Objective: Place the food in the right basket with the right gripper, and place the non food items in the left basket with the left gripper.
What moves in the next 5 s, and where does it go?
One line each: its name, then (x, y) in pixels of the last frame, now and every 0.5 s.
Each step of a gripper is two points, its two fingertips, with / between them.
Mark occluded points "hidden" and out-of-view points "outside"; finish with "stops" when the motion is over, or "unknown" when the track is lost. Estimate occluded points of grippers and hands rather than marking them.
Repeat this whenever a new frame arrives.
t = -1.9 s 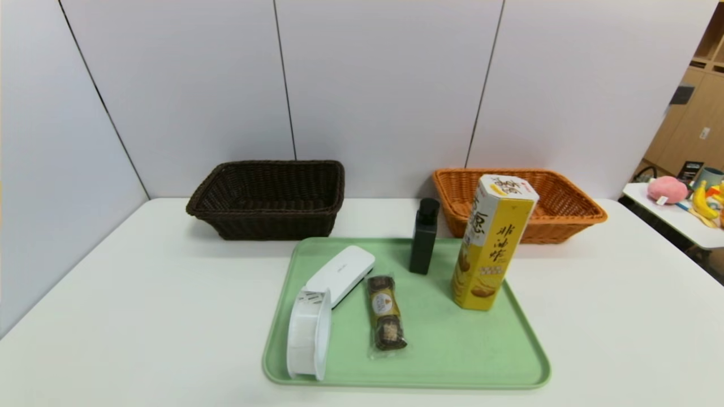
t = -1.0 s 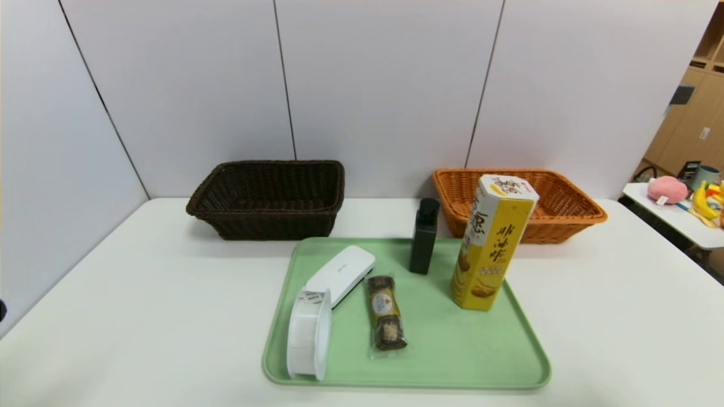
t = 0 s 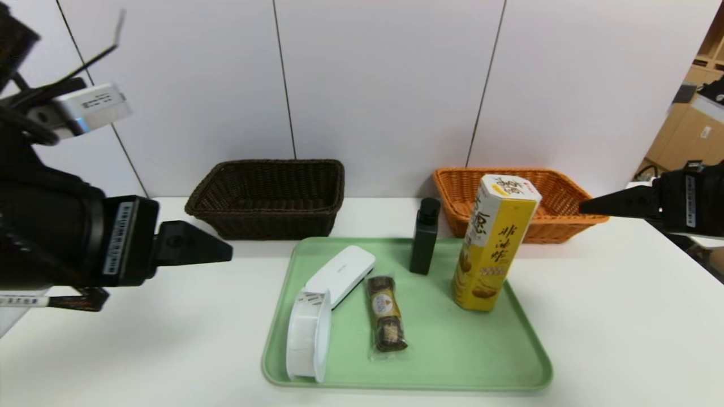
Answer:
white plastic spool: (309, 333) (309, 333) (309, 333) (309, 334) (309, 335) (309, 335) (309, 329) (275, 199) (226, 162) (223, 174) (227, 192)
robot's left gripper: (136, 254)/(219, 251) (233, 268)/(317, 283) (259, 286)/(338, 308) (278, 312)/(354, 329) (278, 325)/(349, 338) (301, 326)/(336, 332) (307, 322)/(330, 325) (281, 206)/(306, 205) (215, 145)/(235, 142) (218, 162)/(235, 160) (222, 178)/(246, 175)
robot's right gripper: (586, 207)/(650, 215) (578, 239)/(643, 244) (582, 257)/(648, 261) (583, 265)/(648, 268) (585, 276)/(650, 279) (588, 282)/(654, 284) (592, 289)/(658, 291) (595, 293)/(661, 295) (594, 296)/(661, 299) (593, 300)/(660, 306) (590, 300)/(656, 307)

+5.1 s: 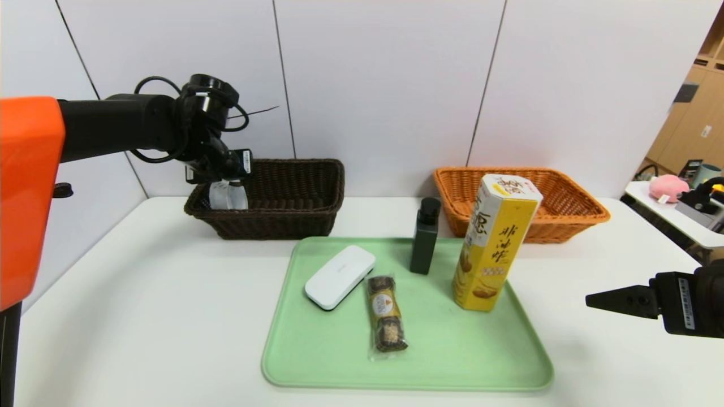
yellow chips box: (493, 242) (493, 242) (493, 242) (493, 242) (493, 242) (493, 242) (493, 242) (493, 242) (492, 242) (494, 231) (517, 180)
robot's left gripper: (220, 179)/(249, 175) (194, 145)/(241, 139) (175, 185)/(238, 177) (152, 226)/(223, 219) (145, 227)/(218, 220) (140, 232)/(213, 225) (135, 231)/(209, 224) (131, 234)/(205, 228) (132, 236)/(206, 230) (134, 240)/(207, 234) (134, 246)/(208, 242)
robot's right gripper: (590, 302)/(657, 308) (593, 302)/(658, 305) (552, 307)/(603, 299) (479, 284)/(540, 269) (470, 287)/(533, 270) (457, 268)/(518, 256) (462, 247)/(522, 241) (453, 246)/(511, 242) (458, 241)/(507, 240) (466, 242)/(495, 240) (484, 192)/(514, 192)

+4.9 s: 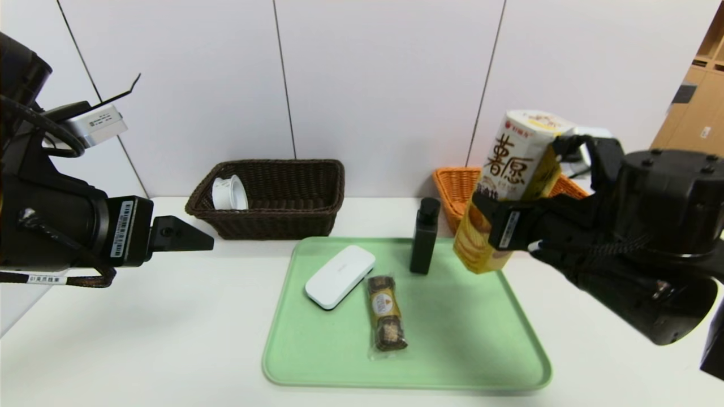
yellow chips box: (511, 191) (554, 108) (540, 125) (527, 148) (521, 162) stops
robot's left gripper: (134, 246)/(208, 241) (133, 250)/(207, 246) (133, 252)/(206, 248) (132, 252)/(206, 248) (132, 253)/(206, 250) (132, 256)/(206, 252) (149, 259)/(221, 260) (247, 207)/(311, 228) (316, 216)/(379, 241) (295, 235)/(362, 250) (314, 239)/(367, 263)
robot's right gripper: (481, 207)/(511, 206) (530, 106)/(560, 109) (522, 128)/(547, 130) (510, 147)/(533, 148) (503, 159)/(532, 161) (507, 146)/(547, 149) (540, 135)/(594, 139) (558, 194)/(616, 205) (546, 212)/(604, 220) (448, 237)/(505, 245) (430, 253)/(490, 261)

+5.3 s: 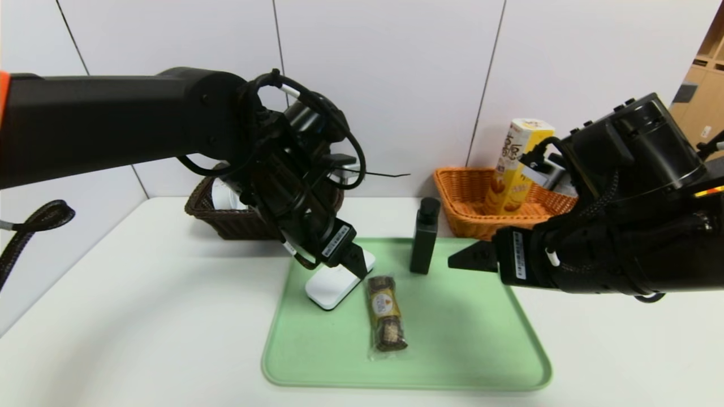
flat white case: (339, 277) (339, 277) (339, 277) (339, 277) (339, 277) (340, 278) (341, 235) (342, 189) (293, 142) (270, 157) (271, 181)
robot's left gripper: (317, 244)/(363, 272) (313, 250)/(355, 277) (324, 254)/(362, 282) (332, 256)/(368, 285) (332, 262)/(367, 290) (338, 269)/(359, 285) (338, 269)/(359, 287) (339, 182)/(369, 189) (280, 135)/(310, 134) (261, 155)/(286, 156) (264, 174)/(290, 175)
robot's right gripper: (460, 264)/(522, 270) (544, 255)/(606, 251) (558, 247)/(621, 246) (560, 258)/(623, 257) (560, 264)/(622, 264) (558, 268)/(619, 268) (558, 270)/(619, 270) (559, 274)/(619, 277) stops

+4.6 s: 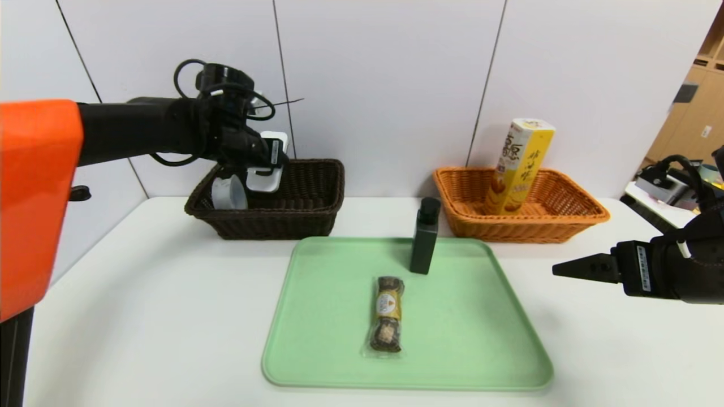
flat white case: (267, 162) (273, 185) stops
wrapped chocolate pack: (387, 317) (387, 317) (387, 317) (387, 317) (387, 317) (387, 317) (387, 317) (386, 315) (384, 312) (381, 308) (416, 269)
robot's left gripper: (262, 159)/(286, 160) (264, 174)/(293, 176) (256, 166)/(292, 168) (207, 153)/(261, 151) (127, 244)/(199, 246) (81, 307)/(159, 312) (53, 328)/(133, 336) (31, 334)/(112, 343) (19, 338)/(101, 346) (7, 342)/(89, 352) outside/(83, 356)
robot's right gripper: (559, 272)/(616, 277) (561, 266)/(615, 273) (562, 248)/(615, 256) (543, 262)/(600, 259) (456, 253)/(522, 250) (384, 258)/(453, 270) (356, 285)/(421, 297) (359, 295)/(421, 304) (378, 306)/(404, 309) (390, 306)/(393, 307) (382, 281)/(386, 282)

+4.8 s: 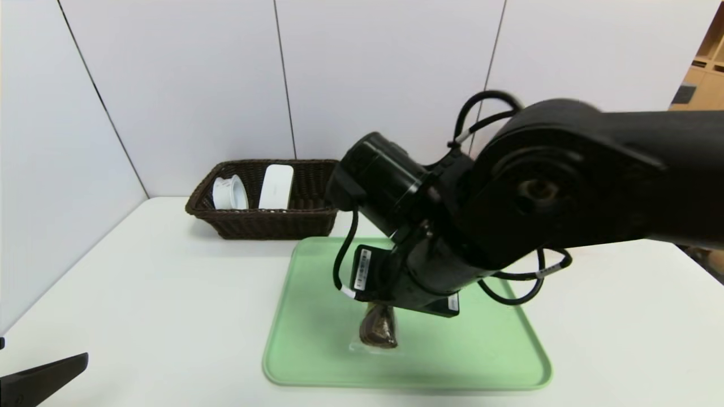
wrapped chocolate pack: (380, 306) (471, 212) (556, 143) (604, 130) (612, 142) (594, 162) (570, 180) (545, 197) (529, 207) stops
robot's left gripper: (2, 345)/(85, 355) outside/(83, 355) (0, 346)/(85, 356) (2, 347)/(87, 357) (9, 354)/(93, 364) (5, 351)/(90, 359) (8, 347)/(94, 356) (12, 348)/(97, 357) (24, 312)/(108, 326) (173, 243)/(239, 256) (292, 246)/(352, 255)
robot's right gripper: (380, 297)/(384, 298) (443, 209)/(447, 211) (568, 124)/(571, 127) (599, 132)/(601, 134) (615, 140)/(616, 142) (591, 151)/(593, 153) (576, 171)/(577, 173) (561, 165)/(578, 180) (556, 139)/(582, 165) (576, 124)/(614, 154) (595, 110)/(640, 140)

